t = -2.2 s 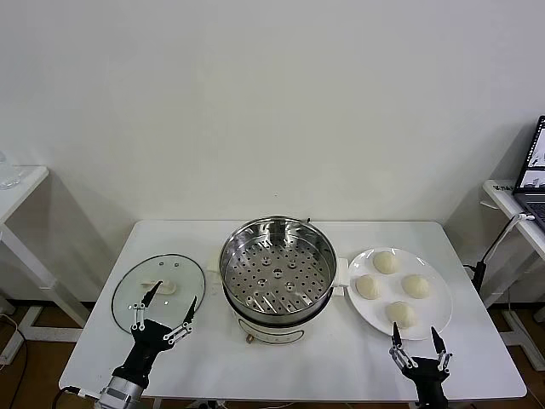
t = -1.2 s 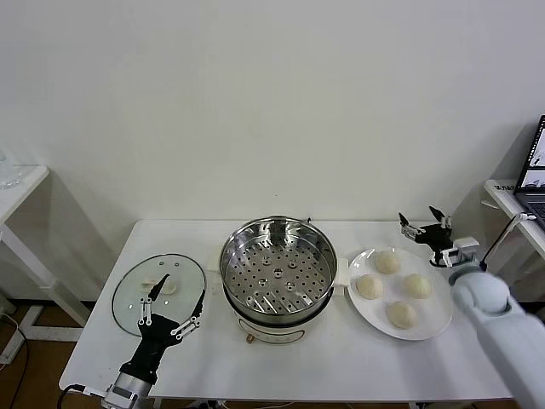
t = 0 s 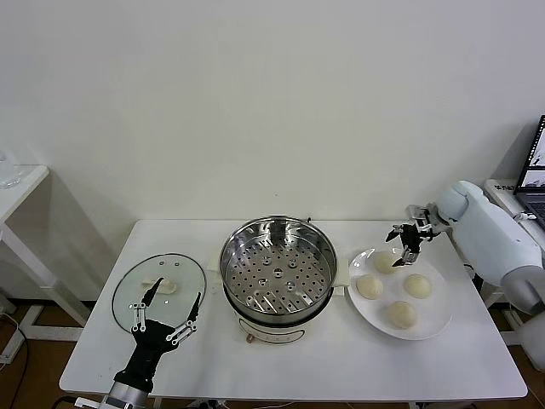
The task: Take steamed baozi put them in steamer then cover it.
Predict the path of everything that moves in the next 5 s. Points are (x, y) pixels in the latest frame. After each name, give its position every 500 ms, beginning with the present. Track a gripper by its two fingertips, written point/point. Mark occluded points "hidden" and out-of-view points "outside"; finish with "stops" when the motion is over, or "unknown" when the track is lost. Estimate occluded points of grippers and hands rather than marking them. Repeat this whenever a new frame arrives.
white baozi: (386, 262) (385, 262) (385, 262) (357, 231) (330, 209) (309, 225) (288, 241) (275, 251) stops
robot's right gripper: (392, 244)/(398, 269) (390, 251)/(398, 273) (388, 251)/(397, 272) (368, 216)/(383, 236) (308, 204)/(334, 216) (279, 235)/(306, 240) (269, 246)/(296, 248) (266, 247)/(296, 249) (283, 226)/(314, 234) (361, 221)/(381, 247) (381, 258)/(393, 285)

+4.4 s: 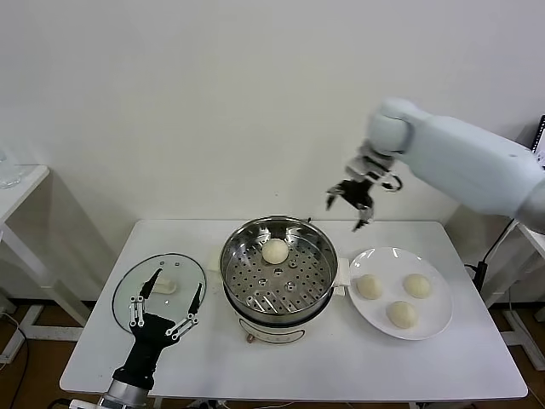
white baozi: (369, 286) (369, 286) (369, 286) (369, 286) (369, 273) (350, 255) (300, 230) (260, 254) (251, 268) (247, 275) (246, 278)
robot's left gripper: (157, 272)/(200, 287) (156, 272)/(199, 286) (155, 273)/(198, 286) (154, 274)/(196, 287) (154, 273)/(196, 287) (157, 269)/(199, 283) (157, 265)/(200, 280) (157, 262)/(200, 276) stops
robot's right gripper: (348, 214)/(371, 238) (381, 252)/(393, 280) (376, 270)/(386, 297) (370, 274)/(378, 299) (371, 273)/(379, 293) (357, 228)/(369, 248) (293, 226)/(308, 246) (259, 247)/(272, 267) (251, 259)/(264, 280) (246, 266)/(261, 288) (250, 259)/(268, 285)

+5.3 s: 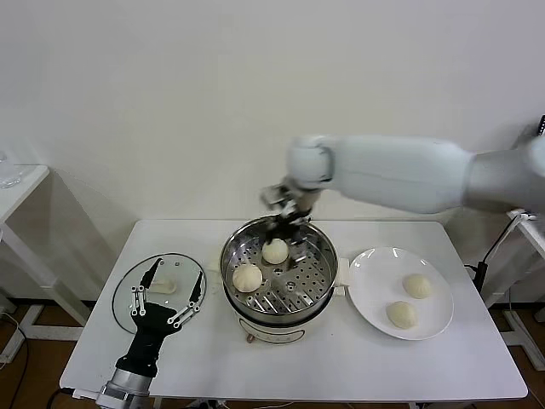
white baozi: (401, 314) (401, 314) (401, 314) (400, 310) (397, 301) (383, 288) (327, 261) (291, 268) (285, 292) (282, 296) (280, 299)
robot's right gripper: (286, 240)/(305, 267) (376, 250)/(395, 278) (399, 287)/(417, 316) (401, 300)/(418, 328) (402, 304)/(414, 327) (383, 268)/(398, 289) (315, 231)/(340, 244) (281, 271)/(310, 271) (275, 294)/(303, 289) (271, 302)/(302, 295) (273, 284)/(308, 279)

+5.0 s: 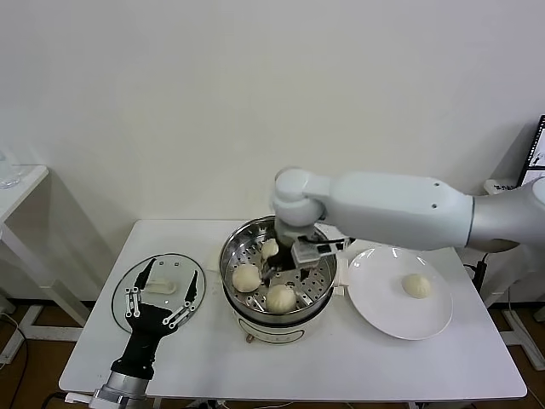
white baozi: (416, 285) (416, 285) (416, 285) (416, 285) (416, 285) (403, 270) (382, 244) (340, 235) (310, 252) (305, 264) (304, 267)
robot's right gripper: (273, 284)/(308, 279) (333, 218)/(360, 240) (405, 233)/(419, 260) (421, 264)/(432, 291) (417, 272)/(428, 298) (417, 275)/(426, 296) (396, 241)/(407, 261) (335, 227)/(350, 247) (307, 245)/(323, 264) (303, 255)/(319, 273) (301, 256)/(319, 277)

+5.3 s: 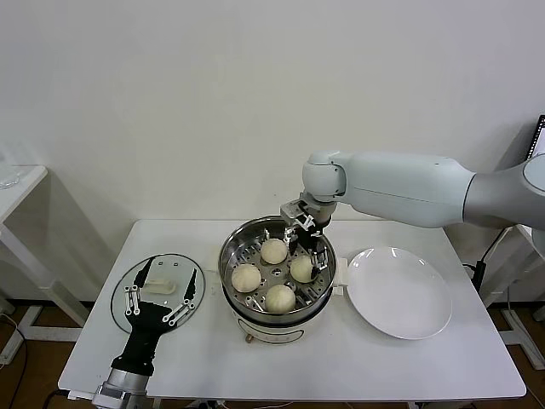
glass lid with white handle: (158, 295) (158, 295) (158, 295) (158, 295) (158, 295) (158, 295) (158, 295) (158, 295) (157, 294) (151, 292) (139, 279)
robot's left gripper: (150, 261)/(194, 273) (147, 256)/(190, 269) (143, 249)/(185, 263) (137, 255)/(166, 273) (142, 277)/(155, 296) (147, 279)/(155, 297) (149, 269)/(156, 286) (153, 263)/(161, 281) (156, 266)/(161, 278) (157, 271)/(158, 274) (136, 258)/(137, 261)
robot's right gripper: (298, 254)/(318, 279) (273, 223)/(286, 255) (309, 136)/(286, 165) (391, 180)/(357, 189) (414, 238)/(380, 239) (417, 260)/(383, 259) (416, 266)/(382, 265) (414, 269)/(380, 269) stops

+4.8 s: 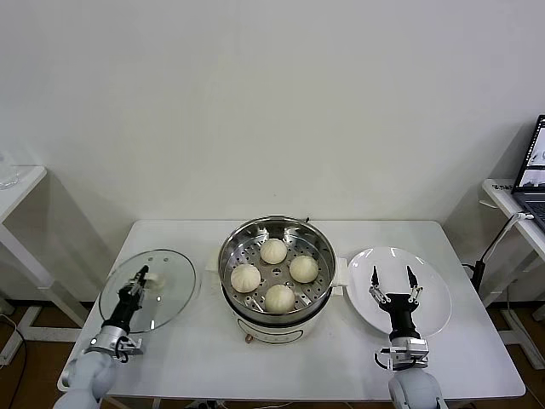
glass lid with white handle: (147, 291) (127, 261) (191, 239) (250, 249) (278, 258) (282, 263) (279, 263) stops
robot's left gripper: (149, 268)/(151, 270) (121, 237)/(123, 239) (174, 208)/(177, 211) (239, 213)/(241, 217) (276, 222)/(277, 226) (284, 227)/(285, 231) (283, 230)/(283, 233) (280, 232)/(280, 235) (280, 234)/(280, 237) (279, 230)/(279, 243) (269, 231)/(271, 254)

